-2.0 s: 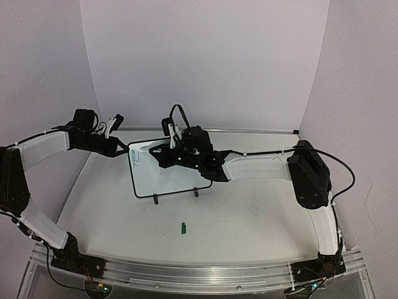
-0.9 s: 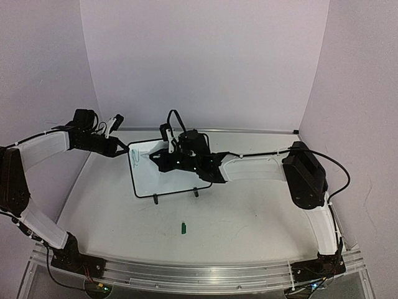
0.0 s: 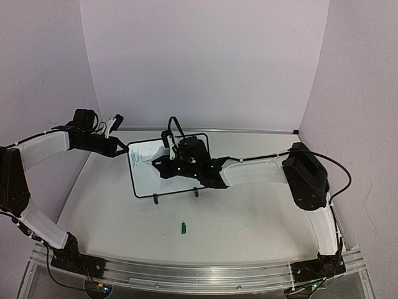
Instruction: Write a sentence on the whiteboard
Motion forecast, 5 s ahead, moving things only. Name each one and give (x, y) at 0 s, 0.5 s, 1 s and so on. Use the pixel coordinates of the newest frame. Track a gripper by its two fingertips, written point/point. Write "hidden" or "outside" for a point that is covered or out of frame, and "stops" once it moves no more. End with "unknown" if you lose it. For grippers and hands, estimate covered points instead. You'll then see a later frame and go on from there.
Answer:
white marker pen: (154, 163) (156, 155) (153, 155) (152, 160) (152, 165) (159, 166) (159, 155) (154, 149) (154, 151) (154, 152) (154, 157)
right gripper: (152, 161)/(152, 164) (154, 154)/(154, 157) (151, 153)/(151, 156) (150, 159)/(150, 162) (150, 164)/(150, 167) (157, 164)/(157, 168) (157, 154)/(157, 157) (152, 148)/(152, 151) (152, 150)/(152, 153) (152, 151)/(152, 154) (152, 156)/(152, 159)

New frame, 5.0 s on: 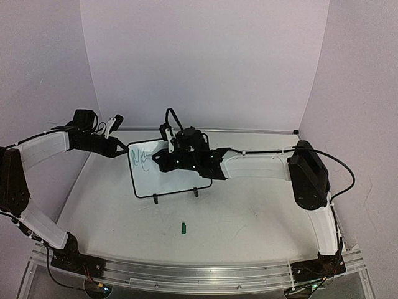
white marker pen: (154, 157) (155, 159) (159, 156) (157, 151) (158, 151) (159, 155) (162, 166) (162, 163) (162, 159) (164, 160) (166, 161)
right gripper: (152, 156)/(152, 159) (153, 158)/(153, 161) (157, 154)/(157, 158) (155, 149)/(155, 152) (156, 150)/(156, 153) (158, 153)/(158, 157) (160, 164)/(160, 168) (160, 162)/(160, 165) (160, 158)/(160, 161) (162, 158)/(162, 161) (164, 159)/(164, 162)

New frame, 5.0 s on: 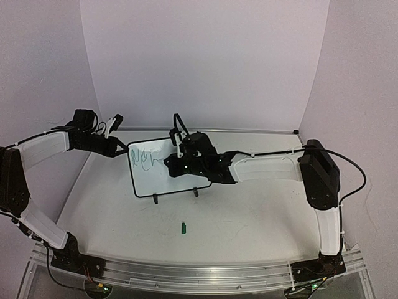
white marker pen: (166, 161) (167, 162) (167, 158) (167, 155) (180, 131) (195, 138) (202, 144) (200, 148) (199, 154) (199, 153) (192, 150)
left gripper: (128, 148)/(127, 151) (128, 148)/(127, 151) (128, 148)/(127, 151) (128, 148)/(127, 151) (129, 149)/(128, 153) (133, 147)/(133, 150) (137, 148)/(136, 152) (135, 152)/(134, 155) (136, 155)/(135, 158) stops
right gripper: (164, 159)/(164, 163) (165, 161)/(165, 164) (164, 157)/(164, 160) (164, 154)/(164, 157) (177, 130)/(177, 134) (193, 137)/(193, 140) (200, 142)/(200, 146) (198, 147)/(199, 150) (197, 153)/(198, 156) (196, 152)/(197, 155) (189, 149)/(190, 152)

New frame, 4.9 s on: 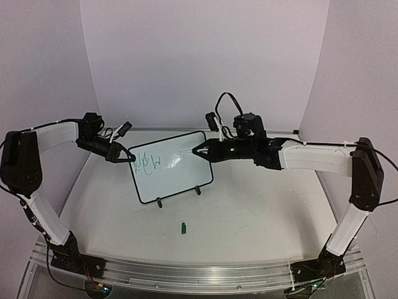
white marker pen: (195, 150) (184, 149) (183, 151) (183, 151) (183, 154) (183, 152) (183, 149) (183, 147) (186, 152) (188, 157) (190, 151)
right gripper: (192, 149)/(193, 153) (182, 148)/(182, 151) (181, 149)/(181, 153) (181, 150)/(181, 153) (180, 153)/(180, 156) (180, 151)/(180, 154) (180, 147)/(180, 151) (181, 146)/(181, 149) (183, 151)/(183, 154) (186, 156)/(186, 159) (188, 149)/(188, 152)

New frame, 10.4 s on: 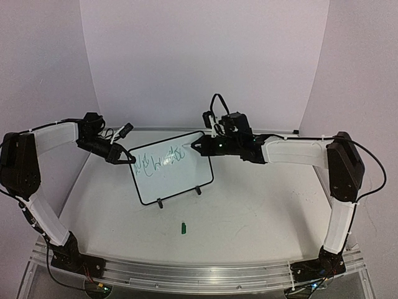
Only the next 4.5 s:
white marker pen: (193, 145) (191, 146) (193, 151) (196, 150) (194, 145) (194, 145) (197, 149) (198, 152) (198, 152) (198, 146)
right gripper: (191, 144)/(191, 147) (189, 144)/(189, 148) (191, 149)/(191, 153) (194, 149)/(194, 152) (192, 144)/(192, 147) (192, 143)/(192, 146) (194, 148)/(194, 151) (196, 151)/(196, 154) (196, 150)/(196, 153) (196, 145)/(196, 148)

